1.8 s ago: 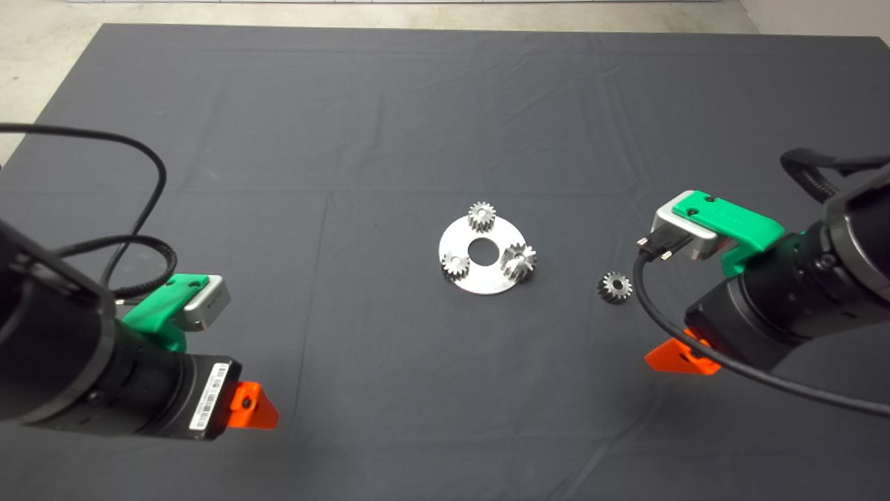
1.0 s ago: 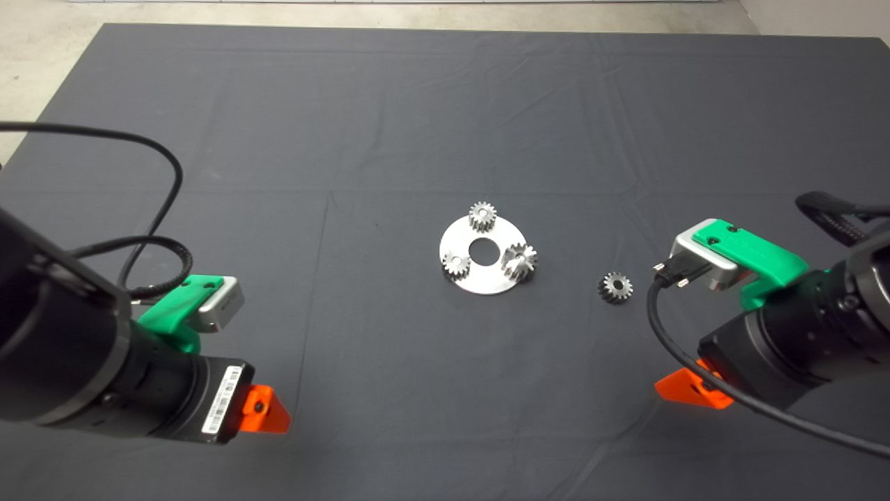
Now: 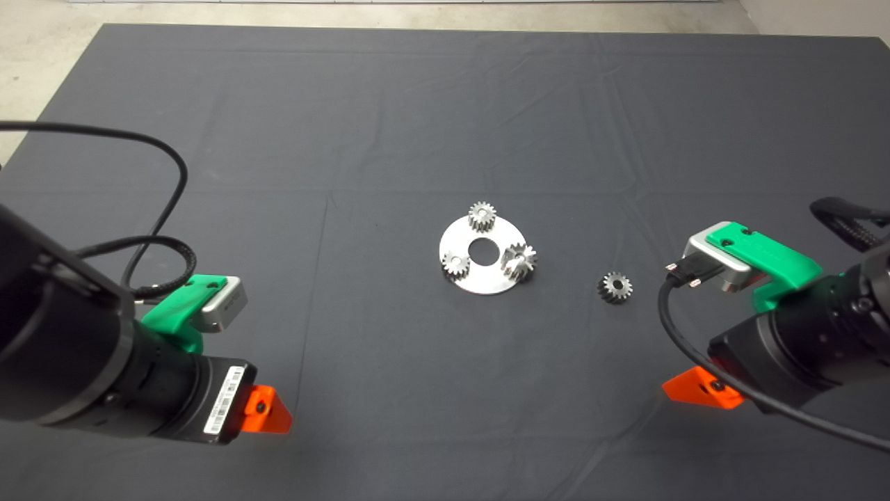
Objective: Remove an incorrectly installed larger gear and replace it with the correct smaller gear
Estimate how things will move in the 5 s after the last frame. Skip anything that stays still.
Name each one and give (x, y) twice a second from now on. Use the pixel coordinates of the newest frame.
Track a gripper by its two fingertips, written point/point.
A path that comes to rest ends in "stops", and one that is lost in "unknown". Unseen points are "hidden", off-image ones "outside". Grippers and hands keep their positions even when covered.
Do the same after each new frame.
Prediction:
robot's right gripper: (678, 385)/(755, 342) (644, 350)/(710, 308) (549, 302)/(599, 266) (507, 286)/(550, 249) (503, 276)/(542, 239) (504, 271)/(544, 235) (506, 270)/(545, 235) (506, 269)/(545, 235) (507, 268)/(544, 237) (503, 274)/(539, 242) (499, 275)/(532, 245)

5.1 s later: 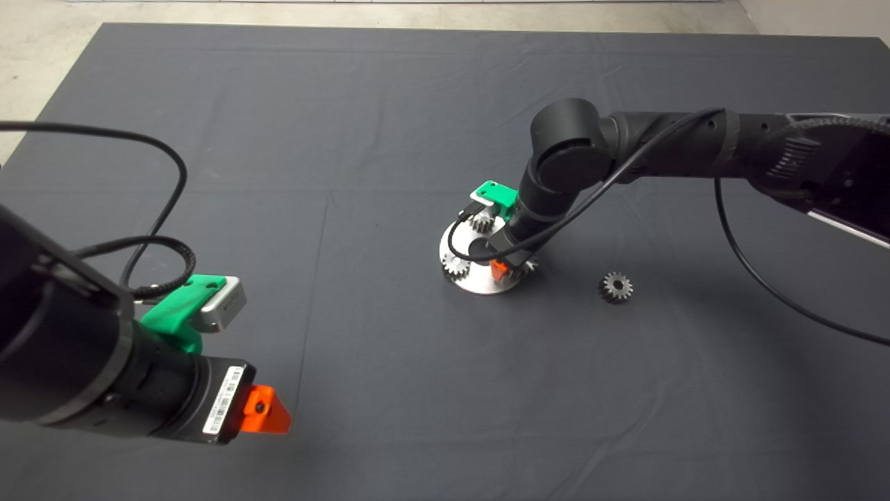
large steel gear: (519, 262) (519, 262) (519, 262) (519, 262) (519, 262) (519, 262) (519, 262) (516, 268) (515, 271) (528, 258) (549, 238)
robot's right gripper: (499, 274)/(531, 246) (499, 276)/(530, 247) (501, 275)/(531, 248) (502, 280)/(530, 255) (505, 278)/(529, 257) (508, 276)/(529, 258) (508, 276)/(528, 258) (506, 283)/(526, 266) (504, 286)/(524, 269) (509, 266)/(529, 248) (524, 248)/(546, 232)

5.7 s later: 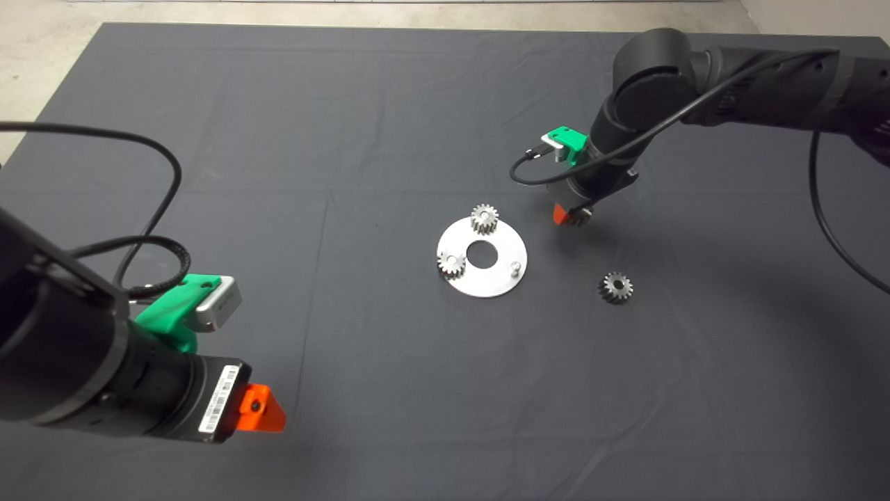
large steel gear: (576, 212) (585, 221) (594, 230) (596, 234) stops
robot's right gripper: (563, 220)/(587, 209) (575, 230)/(598, 220) (581, 236)/(605, 226) (584, 238)/(608, 228) (583, 241)/(607, 232) (581, 242)/(607, 231) (580, 243)/(610, 229) (595, 209)/(632, 190) (621, 227)/(661, 203) (635, 246)/(674, 222) (632, 270)/(671, 245)

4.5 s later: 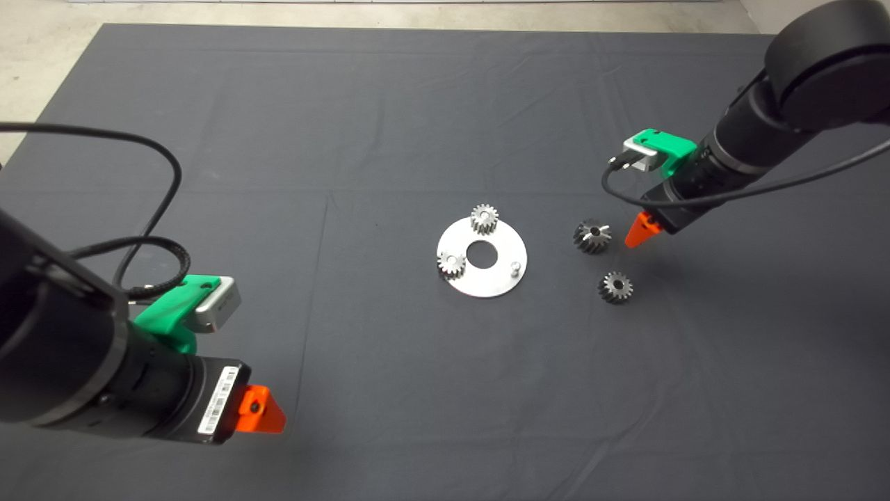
robot's right gripper: (636, 243)/(675, 219) (632, 270)/(672, 244) (627, 281)/(671, 254) (618, 301)/(659, 273) (614, 318)/(654, 289) (612, 324)/(650, 294) (609, 310)/(646, 278) (609, 306)/(646, 274) (606, 303)/(641, 273) (606, 301)/(639, 273) (607, 305)/(637, 279)

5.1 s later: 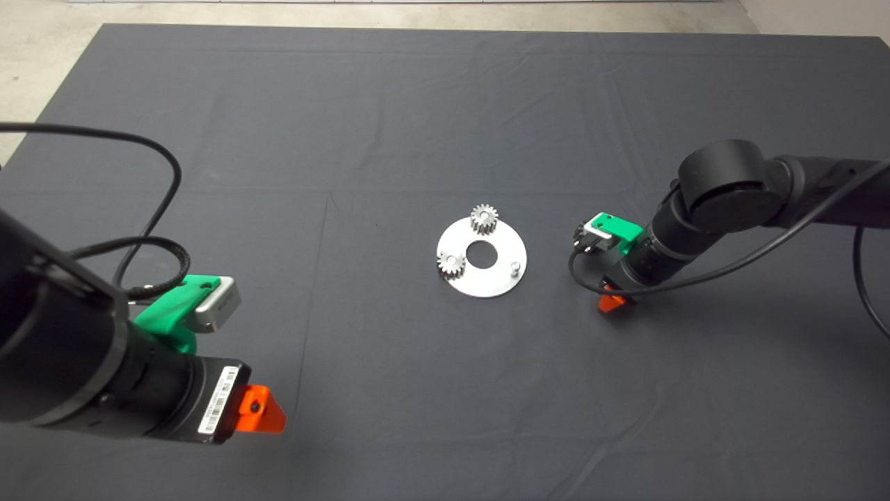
small steel gear: (616, 287) (616, 287) (616, 287) (616, 287) (616, 287) (616, 287) (612, 293) (604, 277) (591, 258) (553, 247) (514, 243)
robot's right gripper: (607, 305)/(637, 279) (609, 304)/(635, 281) (611, 301)/(634, 282) (613, 300)/(633, 283) (615, 299)/(631, 285) (615, 299)/(630, 286) (612, 304)/(627, 291) (610, 292)/(626, 279) (591, 265)/(606, 251) (551, 254)/(566, 240) (510, 253)/(526, 239)

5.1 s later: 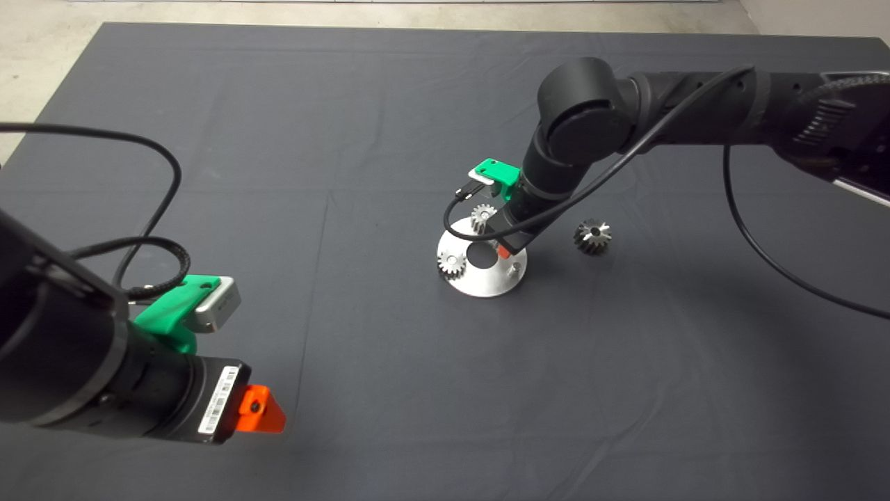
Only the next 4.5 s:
small steel gear: (509, 242) (505, 245) (505, 249) (512, 251) (520, 252) (521, 254) stops
robot's right gripper: (508, 253)/(524, 240) (502, 258)/(519, 245) (501, 261)/(517, 248) (509, 263)/(524, 249) (521, 262)/(535, 247) stops

